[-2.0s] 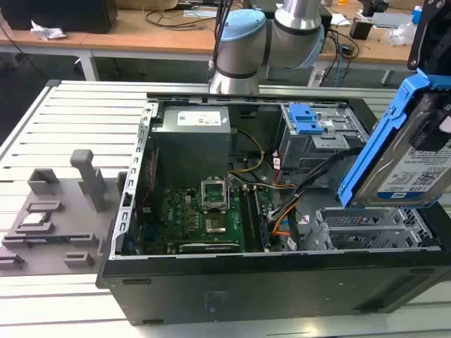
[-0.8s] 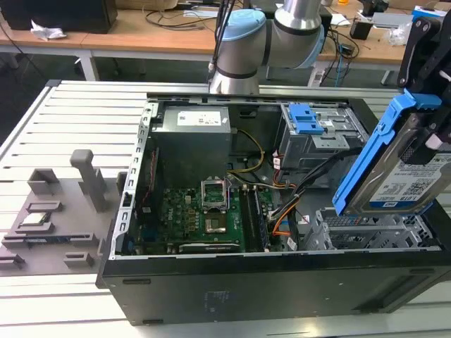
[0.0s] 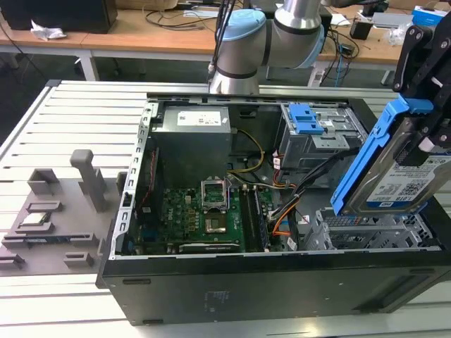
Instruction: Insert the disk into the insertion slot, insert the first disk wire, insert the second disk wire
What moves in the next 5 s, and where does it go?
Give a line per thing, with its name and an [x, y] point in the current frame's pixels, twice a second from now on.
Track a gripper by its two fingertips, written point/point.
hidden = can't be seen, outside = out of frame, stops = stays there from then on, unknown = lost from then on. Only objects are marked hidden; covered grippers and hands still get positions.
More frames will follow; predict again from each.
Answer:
hard disk in blue caddy: [397, 160] [392, 164] [388, 168] [385, 171] [383, 175] [381, 179] [377, 186] [374, 191] [373, 194] [372, 195] [363, 211]
black two-finger gripper: [408, 163]/[402, 153] [402, 167]/[397, 157] [396, 171]/[391, 160] [392, 174]/[387, 164] [390, 178]/[385, 167] [387, 182]/[382, 171] [382, 189]/[378, 179] [378, 196]/[374, 185] [375, 199]/[371, 189] [375, 200]/[370, 190] [376, 202]/[367, 184]

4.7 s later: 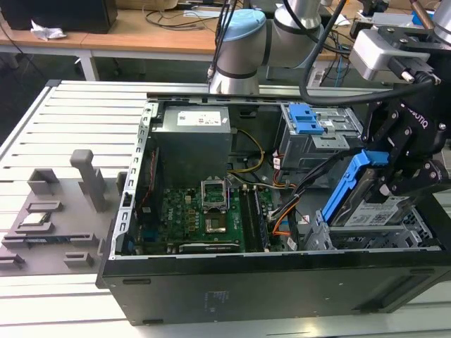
hard disk in blue caddy: [372, 195] [356, 222] [353, 227] stops
black two-finger gripper: [374, 201]/[370, 190] [377, 202]/[365, 180] [373, 198]/[366, 185] [369, 195]/[367, 191] [369, 195]/[367, 191] [375, 193]/[373, 189] [383, 190]/[381, 186] [390, 188]/[388, 184] [391, 188]/[387, 181] [390, 189]/[384, 179] [388, 190]/[381, 177]

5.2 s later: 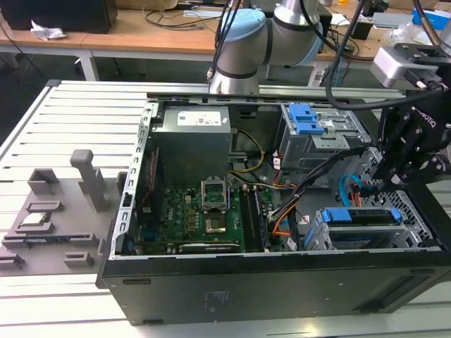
red and black power cable: [364, 193] [364, 193] [364, 193] [364, 194] [364, 194] [367, 195] [370, 199] stops
black two-finger gripper: [388, 190]/[381, 177] [380, 192]/[373, 179] [376, 196]/[370, 182] [371, 196]/[369, 192] [371, 196]/[369, 192] [375, 199]/[373, 194] [380, 204]/[378, 199] [380, 208]/[378, 203] [381, 210]/[379, 204] [383, 208]/[379, 201] [384, 207]/[380, 198]

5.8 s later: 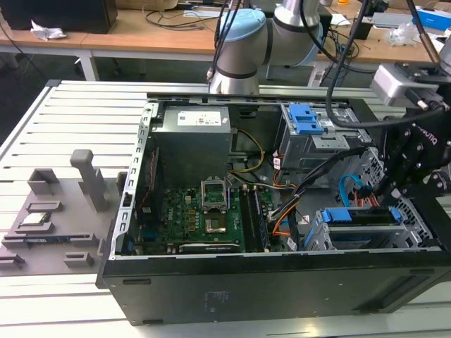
black two-finger gripper: [387, 204]/[381, 193] [389, 202]/[382, 190] [391, 199]/[384, 187] [393, 197]/[385, 184] [395, 194]/[387, 181] [388, 196]/[381, 182] [375, 195]/[369, 182] [370, 196]/[363, 184] [366, 197]/[360, 186] [364, 196]/[361, 190] [364, 202]/[362, 197]

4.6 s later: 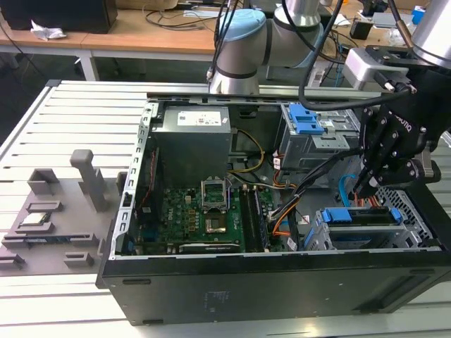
black two-finger gripper: [364, 196]/[362, 191] [365, 203]/[362, 198] [365, 209]/[363, 204] [366, 211]/[364, 206] [366, 212]/[364, 207] [366, 213]/[364, 208] [365, 214]/[363, 209] [365, 212]/[363, 207] [368, 206]/[366, 201] [370, 200]/[368, 195] [372, 196]/[370, 191]

